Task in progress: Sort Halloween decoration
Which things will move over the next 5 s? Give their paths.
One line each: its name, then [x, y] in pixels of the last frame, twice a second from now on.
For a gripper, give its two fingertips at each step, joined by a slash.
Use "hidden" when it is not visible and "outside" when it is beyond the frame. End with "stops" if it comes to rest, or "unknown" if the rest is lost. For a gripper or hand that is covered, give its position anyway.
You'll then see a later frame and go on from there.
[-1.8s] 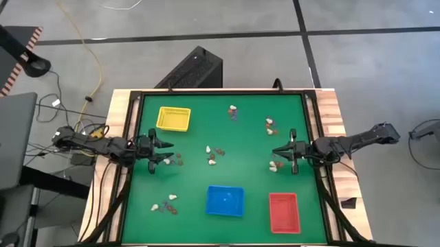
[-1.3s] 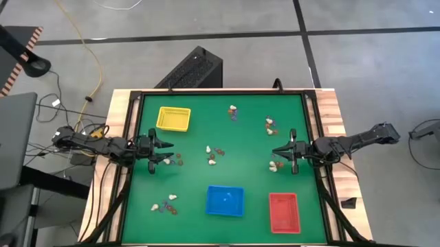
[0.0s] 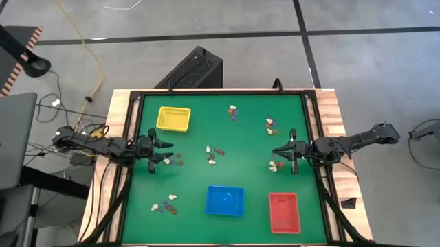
small purple bat: [273, 123] [273, 123] [273, 123] [273, 123] hidden hidden hidden hidden hidden [189, 116] [182, 117]
robot's left gripper: [174, 146]/[174, 154] [174, 146]/[174, 154] [167, 131]/[168, 138] [178, 120]/[181, 127] [191, 124]/[192, 131] [192, 126]/[194, 133] [192, 126]/[194, 133] [192, 126]/[194, 133] [190, 122]/[192, 129] [171, 105]/[177, 110] [173, 107]/[178, 113]
robot's right gripper: [271, 152]/[271, 151] [271, 152]/[271, 151] [274, 143]/[274, 141] [266, 118]/[267, 117] [272, 117]/[275, 115] [272, 119]/[275, 117] [273, 120]/[276, 119] [273, 118]/[273, 118] [232, 110]/[232, 110] [186, 113]/[186, 113] [180, 115]/[181, 113]

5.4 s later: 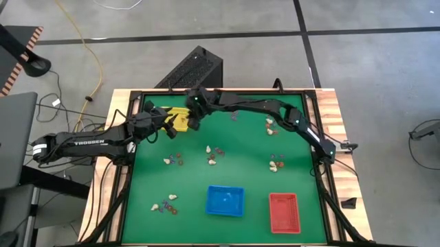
robot's left gripper: [174, 108]/[178, 114] [190, 136]/[191, 143] [186, 145]/[187, 153] [174, 155]/[175, 162] [172, 159]/[173, 166] [173, 161]/[173, 163] [180, 153]/[180, 153] [175, 114]/[175, 114] [172, 111]/[173, 112] [196, 125]/[197, 130] [217, 150]/[216, 155]
robot's right gripper: [188, 118]/[189, 113] [223, 134]/[223, 128] [233, 146]/[233, 140] [236, 148]/[235, 142] stops

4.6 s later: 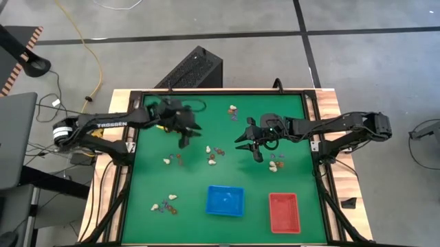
small purple bat: [234, 118] [234, 118] hidden hidden hidden hidden hidden hidden [200, 121] [184, 121] [178, 122]
robot's left gripper: [204, 131]/[203, 136] [217, 151]/[216, 156] [208, 132]/[207, 138] [204, 132]/[204, 138] [204, 133]/[203, 138] [203, 133]/[203, 138] [203, 133]/[203, 139] [193, 121]/[194, 126] [180, 106]/[183, 110] [176, 106]/[179, 110] [176, 106]/[179, 111]
robot's right gripper: [236, 148]/[235, 142] [238, 144]/[238, 138] [238, 120]/[241, 117] [230, 119]/[233, 116] [231, 118]/[234, 115] [234, 121]/[237, 118] [237, 123]/[238, 122] [229, 120]/[229, 120] [189, 121]/[189, 121] [175, 121]/[176, 119] [194, 120]/[196, 115]

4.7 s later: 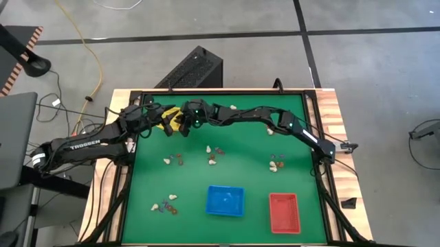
small purple bat: [273, 156] hidden hidden hidden hidden hidden [208, 134] [186, 120] [180, 118] hidden hidden
robot's left gripper: [176, 106]/[179, 111] [178, 109]/[180, 114] [179, 110]/[181, 115] [184, 112]/[186, 116] [185, 112]/[187, 117] [185, 112]/[187, 116] [185, 112]/[187, 116] [175, 107]/[178, 111] [173, 107]/[176, 112] [182, 119]/[183, 125] [203, 143]/[202, 149]
robot's right gripper: [175, 120]/[177, 117] [217, 129]/[218, 124] [257, 157]/[258, 152] [268, 157]/[271, 154] [272, 157]/[275, 153] [268, 153]/[268, 153] [214, 136]/[214, 136] [183, 116]/[183, 116] [178, 117]/[180, 114] [213, 128]/[214, 123] [245, 145]/[245, 141]

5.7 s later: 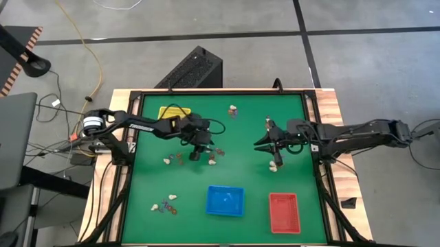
robot's left gripper: [215, 144]/[214, 149] [219, 145]/[218, 150] [218, 146]/[217, 150] [217, 146]/[216, 150] [217, 148]/[216, 152] [216, 149]/[216, 151] [217, 148]/[217, 148] [206, 136]/[206, 136] [188, 128]/[188, 128] [192, 129]/[192, 129] [192, 120]/[192, 120]

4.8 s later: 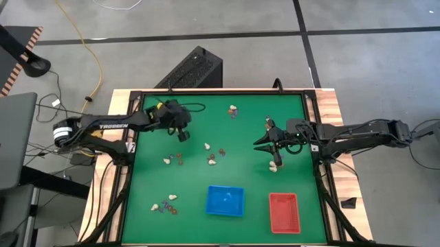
robot's left gripper: [192, 120]/[192, 120] [192, 114]/[192, 114] [185, 107]/[185, 107] [188, 99]/[188, 99] [173, 112]/[173, 112] [169, 110]/[171, 114] [194, 122]/[195, 128] [206, 135]/[205, 143] [190, 124]/[190, 131] stops
robot's right gripper: [254, 149]/[253, 144] [254, 149]/[253, 144] [254, 149]/[253, 144] [254, 149]/[253, 144] [254, 149]/[253, 144] [254, 148]/[253, 144] [252, 145]/[252, 141] [241, 142]/[242, 137] [234, 121]/[236, 118] [235, 109]/[239, 105] [235, 111]/[239, 108]

